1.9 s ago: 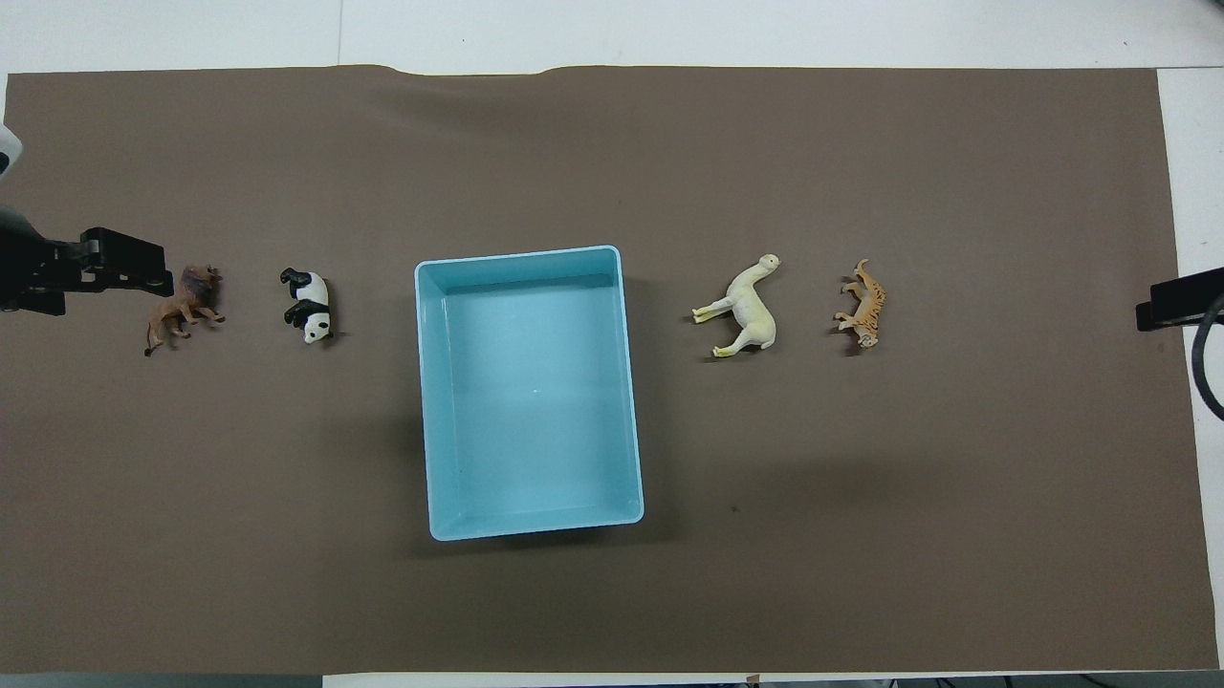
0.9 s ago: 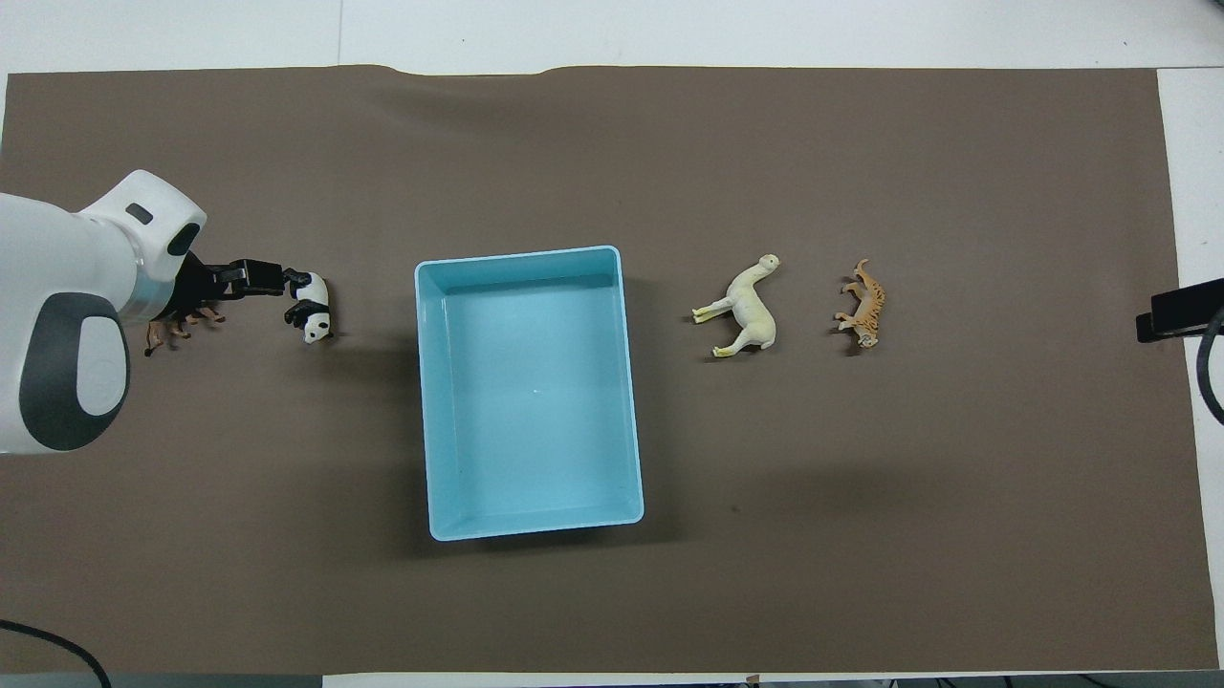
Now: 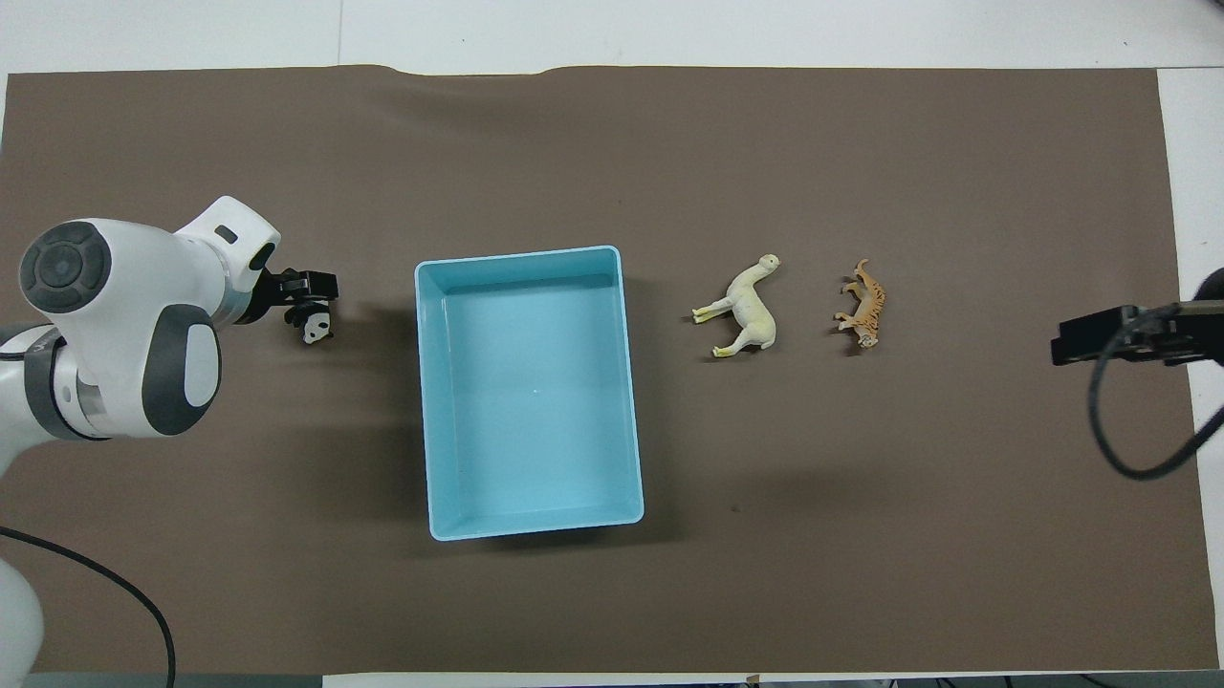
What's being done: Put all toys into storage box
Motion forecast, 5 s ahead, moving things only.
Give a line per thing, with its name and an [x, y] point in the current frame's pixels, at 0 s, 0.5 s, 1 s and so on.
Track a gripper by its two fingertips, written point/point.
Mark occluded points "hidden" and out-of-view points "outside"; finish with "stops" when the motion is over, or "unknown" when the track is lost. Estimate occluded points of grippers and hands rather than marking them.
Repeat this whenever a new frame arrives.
toy panda: [308, 306] [308, 306] [313, 301] [321, 289] [374, 294] [506, 380] [583, 412] hidden hidden hidden [600, 415]
cream toy llama: [744, 310] [744, 310] [744, 310] [744, 310] [744, 308] [745, 306] hidden hidden hidden [528, 359] [528, 359]
robot's left gripper: [331, 296]/[265, 305] [333, 301]/[269, 310] [324, 305]/[288, 310] [329, 297]/[292, 304] [369, 274]/[322, 289] [517, 376]/[458, 394] [388, 303]/[308, 317] [247, 250]/[170, 238] [236, 250]/[164, 236] [220, 259]/[149, 247] [227, 269]/[159, 258]
robot's right gripper: [1053, 361]/[954, 360] [840, 341]/[764, 353] [807, 331]/[737, 343] [795, 321]/[729, 333] [788, 317]/[723, 329] [773, 319]/[735, 328] [786, 327]/[751, 335] [704, 319]/[658, 320] [566, 362]/[524, 360] [658, 346]/[577, 338] [870, 241]/[793, 221]

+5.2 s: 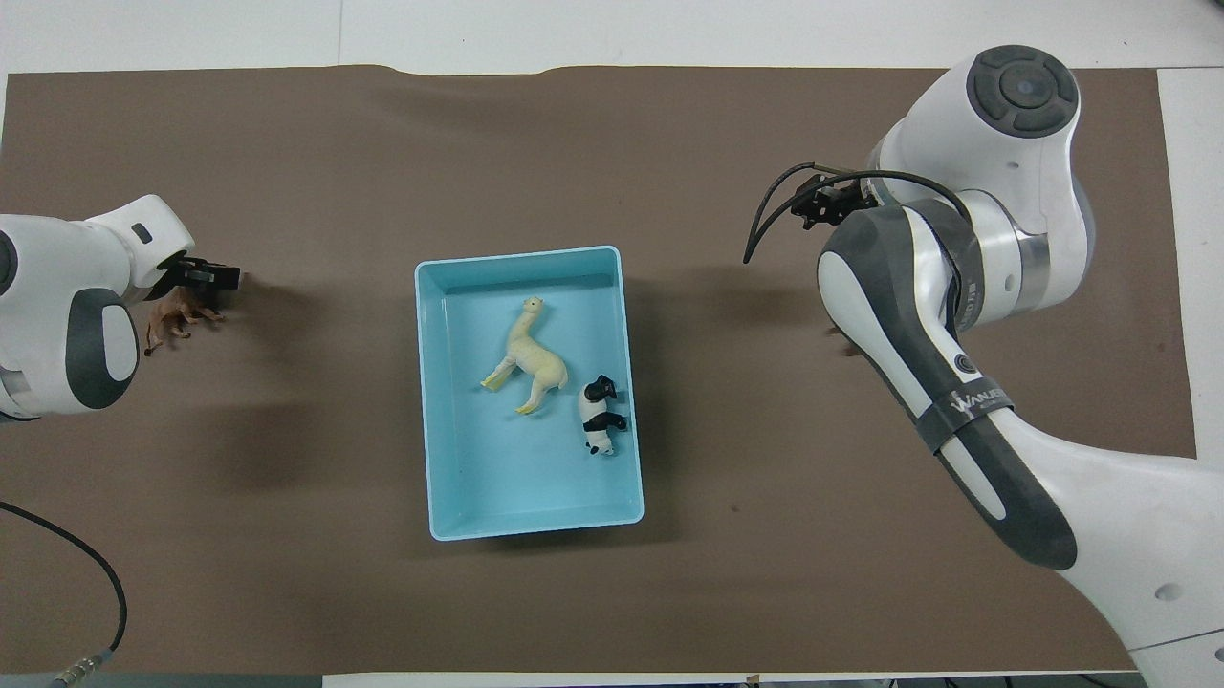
brown toy lion: [186, 308] [186, 308] [184, 308] [184, 298] [239, 277] [380, 310] [417, 334] [476, 363] stops
robot's left gripper: [226, 270]/[165, 260] [224, 272]/[171, 263] [216, 270]/[188, 265] [212, 260]/[183, 256] [266, 225]/[232, 225] [401, 258]/[368, 265] [439, 284]/[407, 294] [482, 300]/[420, 321] [364, 308]/[273, 330] [244, 363]/[137, 380] [233, 365]/[127, 381]
robot's right gripper: [881, 242]/[809, 221] [897, 275]/[833, 251] [881, 295]/[820, 274] [880, 305]/[820, 284] [862, 296]/[840, 288] [876, 292]/[851, 286] [906, 257]/[878, 251] [896, 250]/[867, 244] [760, 282]/[731, 271] [582, 361]/[556, 349] [595, 366]/[547, 343]

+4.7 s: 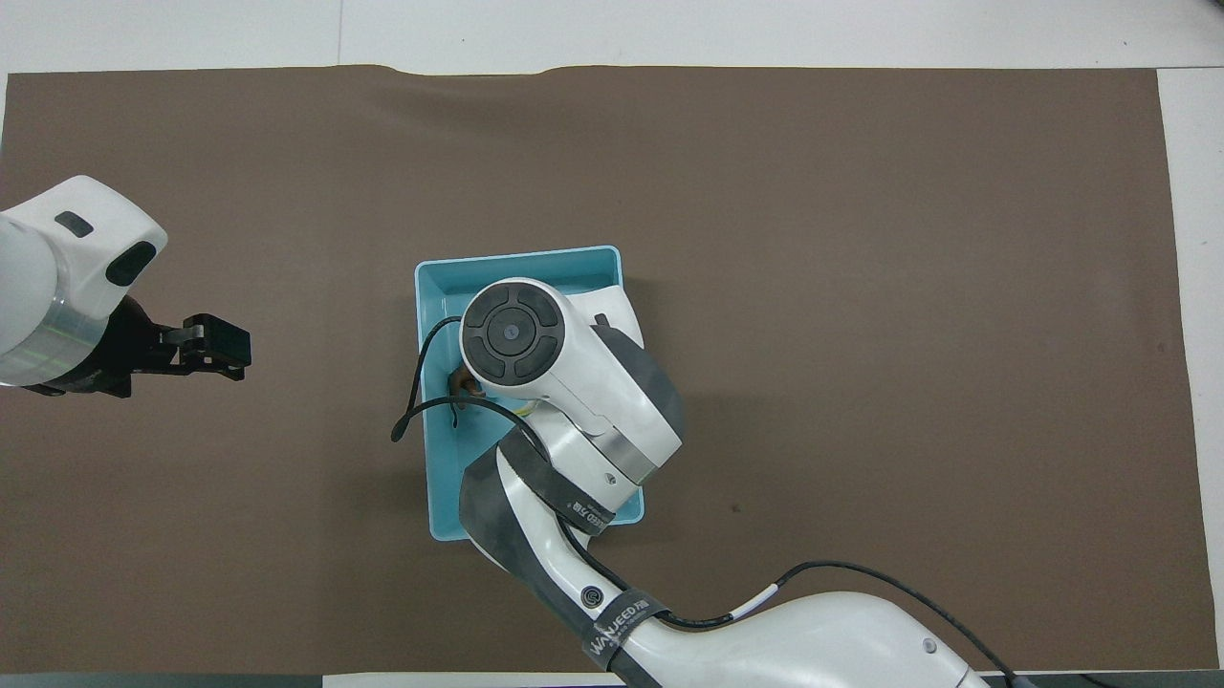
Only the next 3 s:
robot's left gripper: [233, 366]/[126, 382] [247, 359]/[143, 372] [252, 350]/[150, 355] [261, 351]/[160, 354] [255, 347]/[153, 348] [243, 334]/[141, 337] [229, 315]/[126, 321]
robot's right gripper: [573, 366]/[548, 355] [626, 350]/[560, 314] [783, 299]/[699, 269] [1084, 223]/[984, 217] outside/[1138, 268] outside/[1191, 301] outside/[1195, 297]

